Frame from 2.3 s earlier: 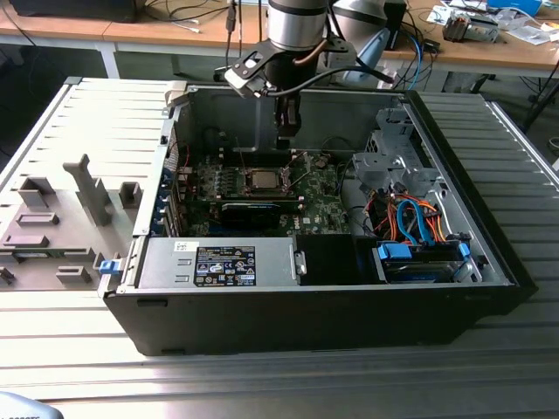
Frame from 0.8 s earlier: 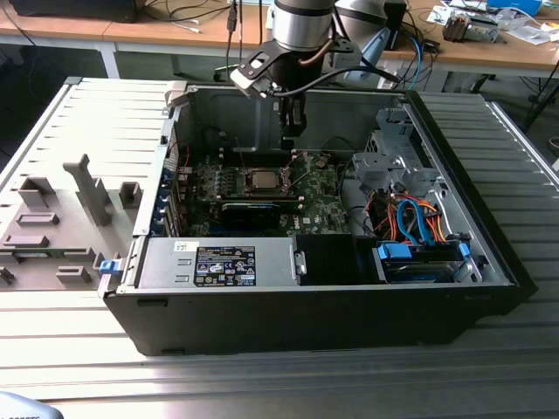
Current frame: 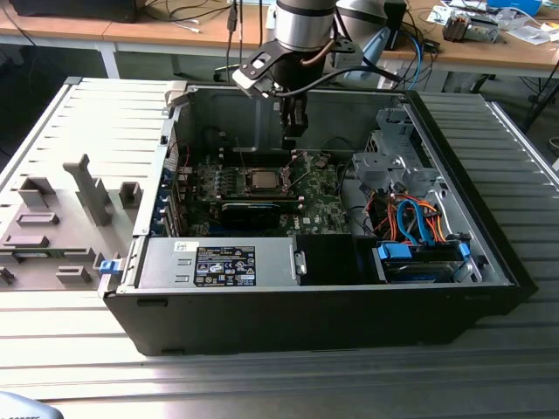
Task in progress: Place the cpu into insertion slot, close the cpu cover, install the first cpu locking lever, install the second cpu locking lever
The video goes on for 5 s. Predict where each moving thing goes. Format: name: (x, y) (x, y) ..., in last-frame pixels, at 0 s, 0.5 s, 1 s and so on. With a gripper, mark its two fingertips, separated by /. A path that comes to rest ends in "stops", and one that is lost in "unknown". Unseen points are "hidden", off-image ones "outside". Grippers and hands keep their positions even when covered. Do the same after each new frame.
gripper: (288, 150)/(288, 150) (290, 150)/(290, 150) (291, 150)/(291, 150) (293, 150)/(293, 150) (293, 150)/(293, 150) (294, 151)/(294, 150) (295, 151)/(295, 150) (296, 151)/(296, 150) (296, 151)/(296, 150) stops

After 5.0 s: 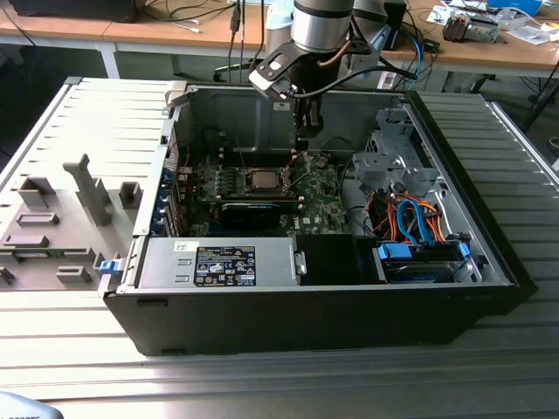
gripper: (301, 151)/(301, 150) (302, 151)/(302, 150) (303, 151)/(303, 151) (304, 151)/(304, 151) (306, 151)/(305, 151) (307, 151)/(307, 151) (308, 151)/(308, 151) (309, 151)/(309, 151) (313, 151)/(313, 151) stops

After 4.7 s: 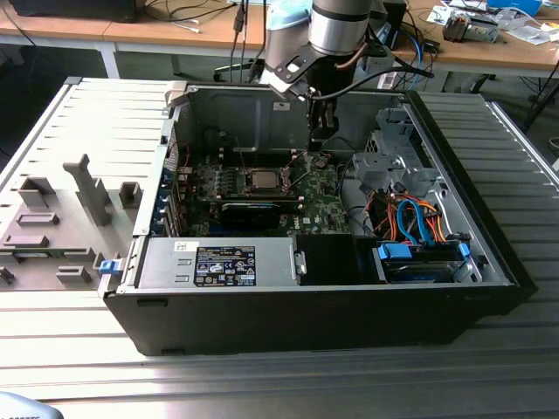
gripper: (314, 151)/(314, 151) (314, 152)/(314, 152) (315, 152)/(314, 152) (315, 152)/(315, 152) (316, 153)/(316, 152) (317, 153)/(317, 153) (317, 153)/(317, 153) (318, 153)/(318, 153) (319, 154)/(319, 154) (320, 157)/(320, 157) (322, 160)/(322, 160)

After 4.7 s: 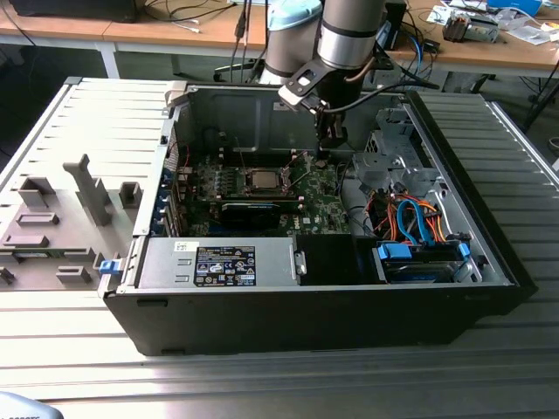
gripper: (320, 159)/(320, 158) (323, 160)/(322, 160) (322, 162)/(322, 162) (322, 164)/(322, 164) (321, 163)/(321, 163) (318, 164)/(318, 164) (314, 164)/(314, 164) stops

